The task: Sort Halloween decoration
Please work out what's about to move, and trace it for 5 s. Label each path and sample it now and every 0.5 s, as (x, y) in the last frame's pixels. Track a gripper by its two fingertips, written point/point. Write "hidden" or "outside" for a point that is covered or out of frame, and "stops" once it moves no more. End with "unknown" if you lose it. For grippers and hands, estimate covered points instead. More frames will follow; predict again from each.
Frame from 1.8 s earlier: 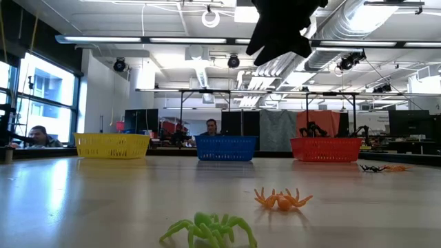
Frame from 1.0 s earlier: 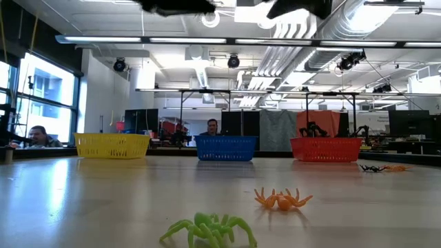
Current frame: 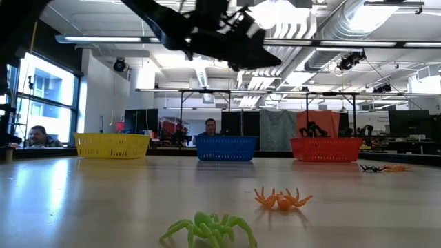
robot's left gripper: (280, 63)/(280, 63) (316, 89)/(316, 89) (303, 125)/(303, 125) (305, 126)/(311, 124) (313, 78)/(317, 74) (236, 101)/(235, 98) (171, 73)/(166, 68) (136, 8)/outside outside outside outside
robot's right gripper: outside outside outside outside outside outside (397, 56)/(401, 63) (386, 114)/(392, 118) (402, 127)/(403, 126) (436, 152)/(429, 146) (410, 167)/(403, 160)

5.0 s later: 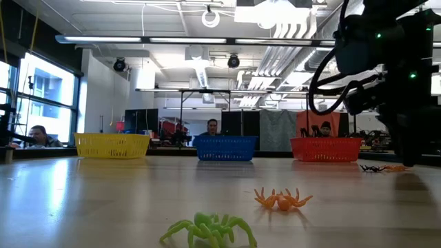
orange toy spider: (398, 168) (398, 168) (398, 167) (398, 166) (385, 161) (320, 136) (255, 112) (232, 120) hidden hidden hidden
robot's left gripper: outside outside outside outside outside outside (127, 0)/outside (122, 4)/(120, 1) (121, 5)/(119, 1) (119, 7)/(117, 3) (125, 5)/(125, 2)
robot's right gripper: (410, 167)/(403, 160) (400, 166)/(395, 161) (393, 167)/(390, 165) (399, 178)/(397, 176) (398, 169)/(398, 169) (304, 92)/(304, 92) (220, 78)/(220, 78) (225, 116)/(225, 116) (221, 115)/(225, 117) (265, 70)/(269, 78) (357, 96)/(361, 98)

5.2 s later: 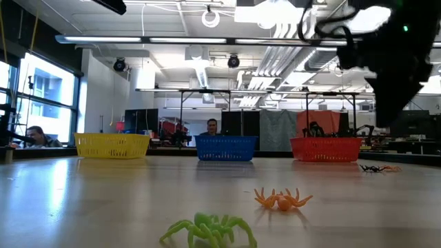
orange toy spider: (391, 169) (391, 169) (391, 169) (389, 168) (387, 167) (336, 111) (286, 55) (253, 81) (240, 101) (227, 121) hidden
robot's left gripper: (126, 12)/(125, 10) (121, 21)/(121, 18) (120, 22)/(119, 20) (118, 23)/(118, 20) (118, 23)/(118, 20) (120, 22)/(119, 20) (130, 14)/(132, 13) (135, 18)/(137, 17) (135, 18)/(137, 18) (133, 19)/(135, 19) (132, 21)/(133, 21)
robot's right gripper: (382, 129)/(385, 129) (386, 162)/(390, 161) (384, 164)/(387, 162) (391, 179)/(395, 177) (385, 174)/(385, 174) (369, 148)/(369, 148) (281, 56)/(281, 56) (250, 83)/(250, 83) (221, 114)/(221, 114) (221, 122)/(221, 122) (220, 117)/(225, 119)

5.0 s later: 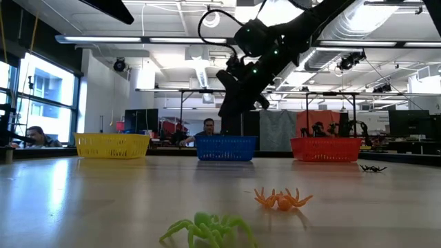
black toy spider: (373, 169) (373, 169) (373, 169) (368, 169) (357, 168) (345, 167) (345, 160) (304, 94) (259, 26) (247, 4) (247, 6)
robot's left gripper: (132, 21)/(133, 21) (130, 24)/(131, 24) (129, 24)/(130, 23) (123, 20)/(124, 19) (123, 21)/(124, 19) (121, 23)/(122, 21) (121, 23)/(122, 21) (121, 23)/(122, 21) (132, 8)/(134, 7) outside outside
robot's right gripper: (220, 117)/(225, 119) (289, 85)/(292, 91) (343, 116)/(345, 116) (375, 170)/(377, 168) (356, 172)/(359, 170) (357, 179)/(358, 179) (364, 167)/(364, 167) (311, 95)/(311, 95) (256, 16)/(256, 16) (252, 14)/(252, 14) (251, 9)/(251, 9)

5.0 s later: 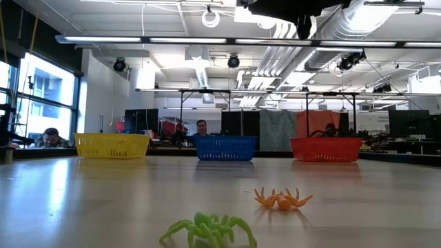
black toy spider: (247, 6) (247, 16) (247, 26) (245, 27) (242, 21) (240, 15) (239, 13) (238, 51) (237, 149) (216, 165) (216, 165)
robot's left gripper: outside (224, 11)/(229, 7) (226, 14)/(231, 10) (227, 20)/(232, 16) (234, 21)/(239, 16) (240, 27)/(240, 27) (241, 26)/(241, 26) (241, 25)/(241, 25) (241, 23)/(241, 23) (205, 74)/(206, 74) (207, 147)/(207, 150)
robot's right gripper: (251, 9)/(251, 9) (251, 8)/(251, 8) (252, 27)/(252, 27) (245, 30)/(245, 30) (241, 16)/(241, 16) (241, 16)/(241, 16) (241, 17)/(242, 19) (242, 23)/(245, 31) (243, 27)/(246, 35) (251, 65)/(254, 73) (271, 94)/(273, 100)

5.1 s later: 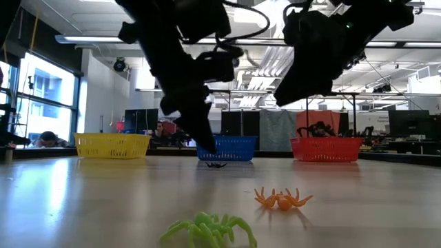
black toy spider: (216, 165) (229, 165) (228, 164) (219, 164) (207, 165) (207, 165) (206, 164) (205, 163) (201, 154) (183, 129) (167, 110)
robot's left gripper: (212, 147)/(212, 151) (213, 171)/(215, 176) (212, 180)/(213, 180) (208, 154)/(208, 154) (206, 123)/(206, 123) (202, 151)/(202, 153) (208, 164)/(208, 169) (199, 180)/(200, 182) (201, 170)/(201, 170) (198, 127)/(198, 127) (156, 102)/(156, 102)
robot's right gripper: (275, 98)/(278, 104) (278, 100)/(281, 106) (279, 100)/(281, 106) (281, 102)/(283, 108) (281, 102)/(283, 108) (283, 104)/(285, 110) stops

